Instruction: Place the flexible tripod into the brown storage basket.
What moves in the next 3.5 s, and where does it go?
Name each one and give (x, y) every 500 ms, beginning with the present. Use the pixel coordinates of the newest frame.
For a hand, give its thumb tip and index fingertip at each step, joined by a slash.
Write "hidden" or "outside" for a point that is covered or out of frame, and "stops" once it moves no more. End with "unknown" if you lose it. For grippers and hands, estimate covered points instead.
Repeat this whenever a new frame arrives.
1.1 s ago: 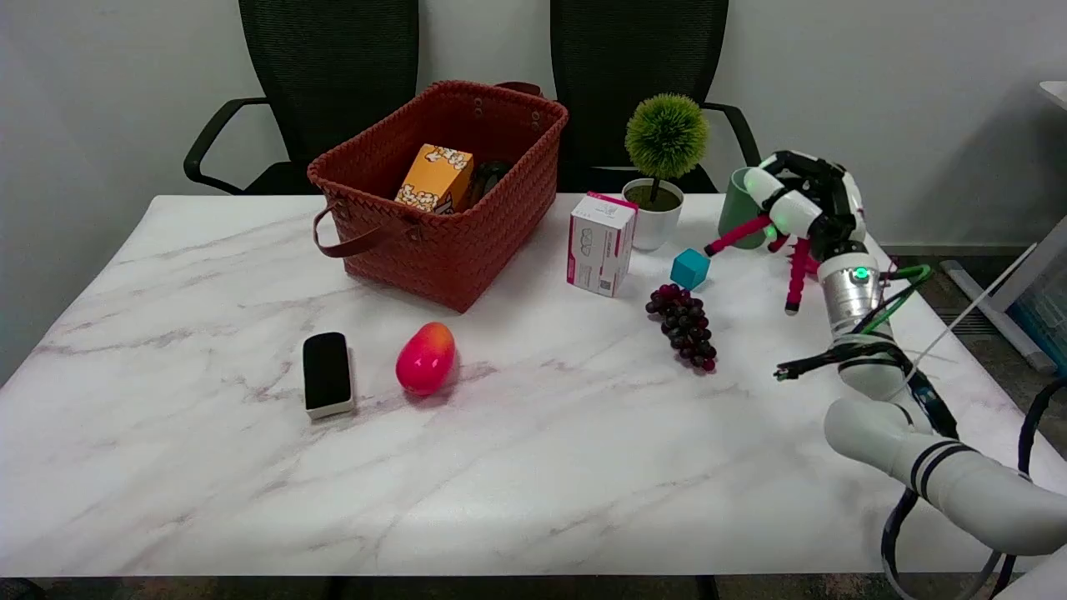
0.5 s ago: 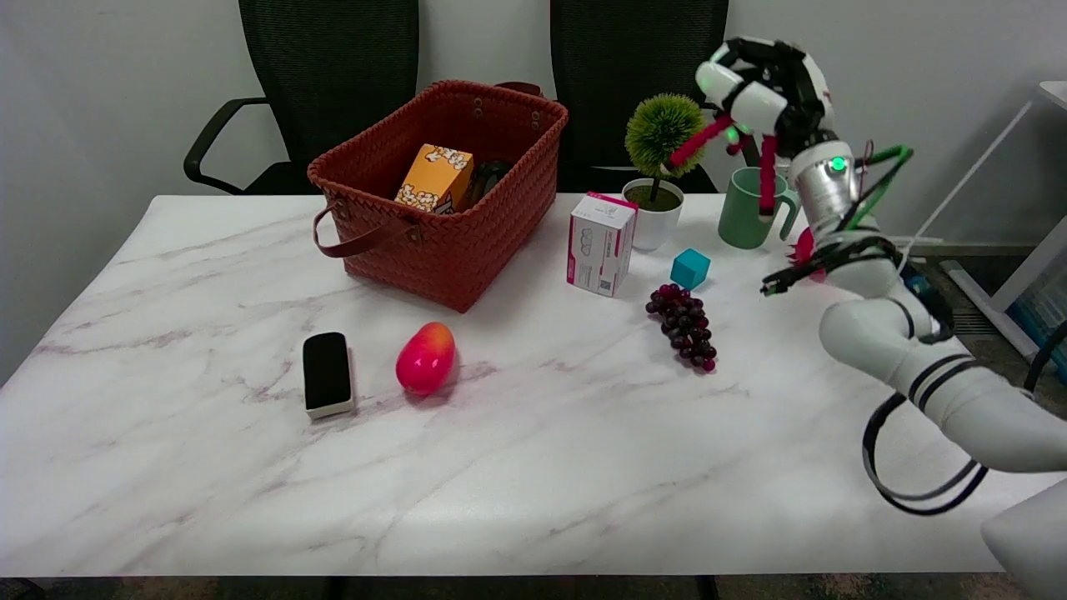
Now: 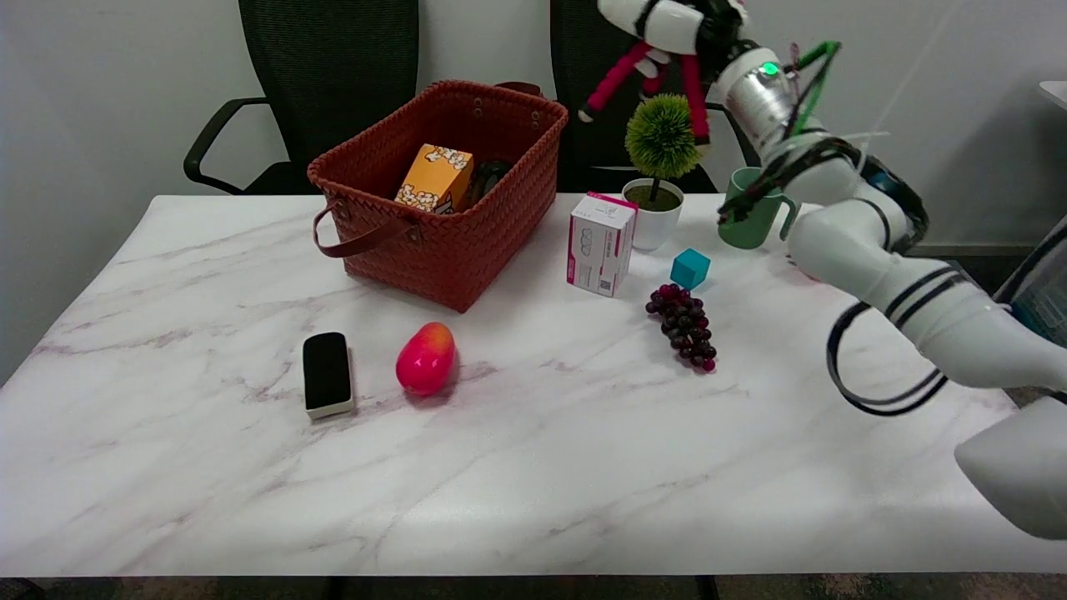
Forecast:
red flexible tripod: (654, 70) (517, 92) (406, 118) (402, 119) (424, 113) (445, 107) (456, 161) (462, 193)
five-fingered robot hand: (605, 5)/(634, 2) (461, 26)/(489, 22) (345, 58)/(377, 56) (345, 60)/(375, 62) (373, 53)/(397, 61) (400, 47)/(420, 60) (402, 63)/(404, 58) (403, 73)/(395, 57)

